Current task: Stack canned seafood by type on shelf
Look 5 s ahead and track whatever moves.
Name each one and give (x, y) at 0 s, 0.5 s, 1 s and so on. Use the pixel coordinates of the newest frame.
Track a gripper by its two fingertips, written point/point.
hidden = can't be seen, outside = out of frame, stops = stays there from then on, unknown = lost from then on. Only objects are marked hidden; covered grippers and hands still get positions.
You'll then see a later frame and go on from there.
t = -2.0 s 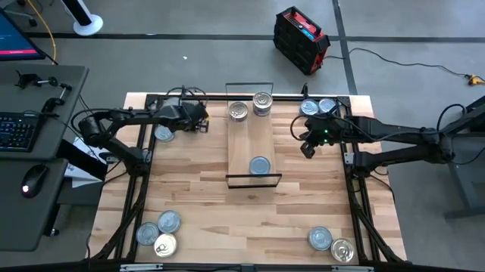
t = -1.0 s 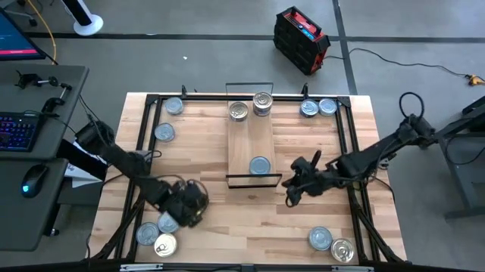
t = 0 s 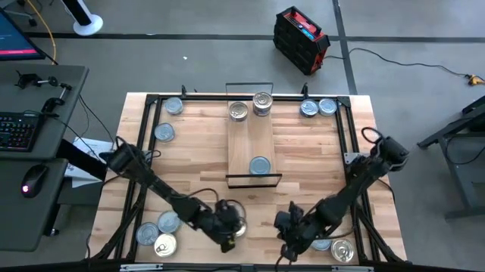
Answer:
robot's left gripper: (241, 228)/(241, 228) (231, 239)/(231, 239) (233, 227)/(233, 227) (230, 228)/(230, 228) (229, 225)/(229, 225) (223, 219)/(223, 219) (213, 215)/(213, 215) (200, 232)/(200, 232) (205, 225)/(205, 225) stops
robot's right gripper: (277, 237)/(277, 237) (264, 234)/(264, 234) (255, 229)/(255, 229) (252, 229)/(252, 229) (250, 230)/(250, 230) (245, 228)/(245, 228) (247, 230)/(247, 230) (234, 226)/(233, 224) (240, 233)/(231, 219) (238, 226)/(228, 213) (238, 227)/(228, 216)

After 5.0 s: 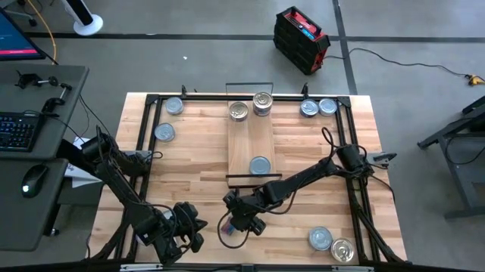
gold-lidded can with blue label: (230, 227) (233, 235) (251, 227) (288, 213) (291, 170) (273, 131) (245, 113) hidden hidden hidden hidden
robot's left gripper: (207, 223)/(207, 223) (207, 217)/(207, 217) (198, 177)/(198, 177) (206, 187)/(206, 187) (202, 156)/(202, 156) (199, 112)/(199, 112) (206, 112)/(206, 112) (204, 99)/(204, 99) stops
robot's right gripper: (238, 227)/(228, 216) (240, 237)/(235, 229) (257, 229)/(257, 219) (293, 222)/(296, 212) (304, 164)/(310, 157) (271, 126)/(274, 118) (245, 111)/(246, 102) (237, 102)/(238, 93) (238, 106)/(238, 97) stops

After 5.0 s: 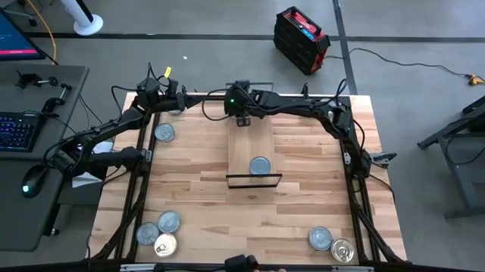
robot's left gripper: (204, 99)/(204, 99) (204, 99)/(204, 99) (206, 105)/(206, 105) (215, 116)/(215, 116) (215, 115)/(215, 115) (215, 116)/(215, 116) (210, 125)/(210, 125) (216, 141)/(216, 141) (217, 166)/(217, 166) (216, 204)/(216, 204) (175, 247)/(175, 247)
robot's right gripper: (236, 105)/(236, 97) (237, 105)/(237, 97) (238, 106)/(237, 95) (237, 110)/(236, 98) (238, 115)/(236, 103) (237, 116)/(236, 104) (231, 117)/(234, 104) (257, 158)/(255, 146) (283, 191)/(281, 177) (277, 212)/(277, 198) (261, 229)/(264, 220)

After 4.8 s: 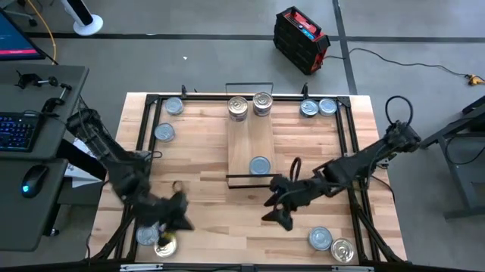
gold-lidded can with blue label: (165, 245) (165, 245) (165, 245) (210, 232) (227, 226) (230, 226) (231, 227) (232, 226) (232, 224) (232, 221) hidden
robot's left gripper: (192, 232)/(192, 232) (168, 250)/(168, 250) (173, 245)/(173, 245) (224, 232)/(224, 232) (239, 227)/(239, 227) (216, 233)/(216, 233) (221, 226)/(221, 226) (221, 227)/(221, 227) (224, 223)/(224, 223) (232, 211)/(232, 211) (232, 208)/(232, 208)
robot's right gripper: (263, 220)/(265, 208) (265, 232)/(265, 232) (272, 232)/(272, 232) (275, 235)/(275, 235) (271, 229)/(271, 229) (251, 228)/(251, 228) (250, 225)/(250, 225) (245, 230)/(245, 230) (243, 226)/(243, 226) (237, 233)/(237, 233) (234, 225)/(234, 225)

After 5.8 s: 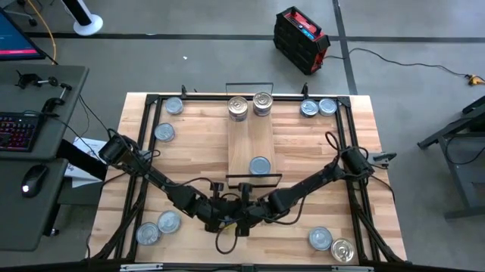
robot's left gripper: (228, 207)/(228, 207) (217, 198)/(217, 198) (215, 212)/(215, 212) (226, 201)/(226, 201) (235, 205)/(235, 205) (236, 206)/(236, 206) (209, 207)/(209, 207) (207, 217)/(207, 217) (207, 217)/(207, 217) (202, 212)/(202, 212) (198, 184)/(198, 184)
robot's right gripper: (228, 208)/(228, 208) (228, 206)/(228, 206) (247, 217)/(247, 217) (239, 219)/(239, 219) (244, 228)/(244, 228) (244, 223)/(244, 223) (230, 224)/(230, 214) (230, 229)/(228, 212) (232, 229)/(229, 213) (233, 231)/(231, 221) (285, 229)/(285, 219)

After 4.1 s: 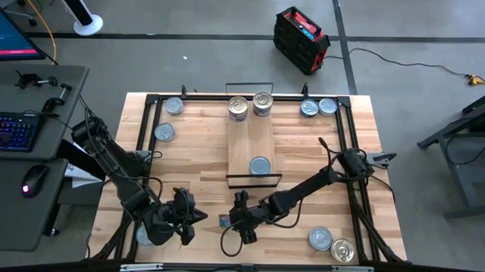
robot's left gripper: (207, 217)/(207, 217) (200, 203)/(200, 203) (199, 186)/(199, 186) (199, 189)/(199, 189) (214, 129)/(214, 129) (230, 130)/(230, 130) (213, 100)/(213, 100) stops
robot's right gripper: (232, 228)/(230, 212) (237, 231)/(235, 221) (294, 228)/(294, 219) (311, 195)/(315, 187) (293, 131)/(294, 123) (277, 104)/(276, 96) (269, 103)/(269, 95) (262, 99)/(262, 90) (262, 98)/(262, 89) (262, 104)/(262, 95) (264, 98)/(264, 90)

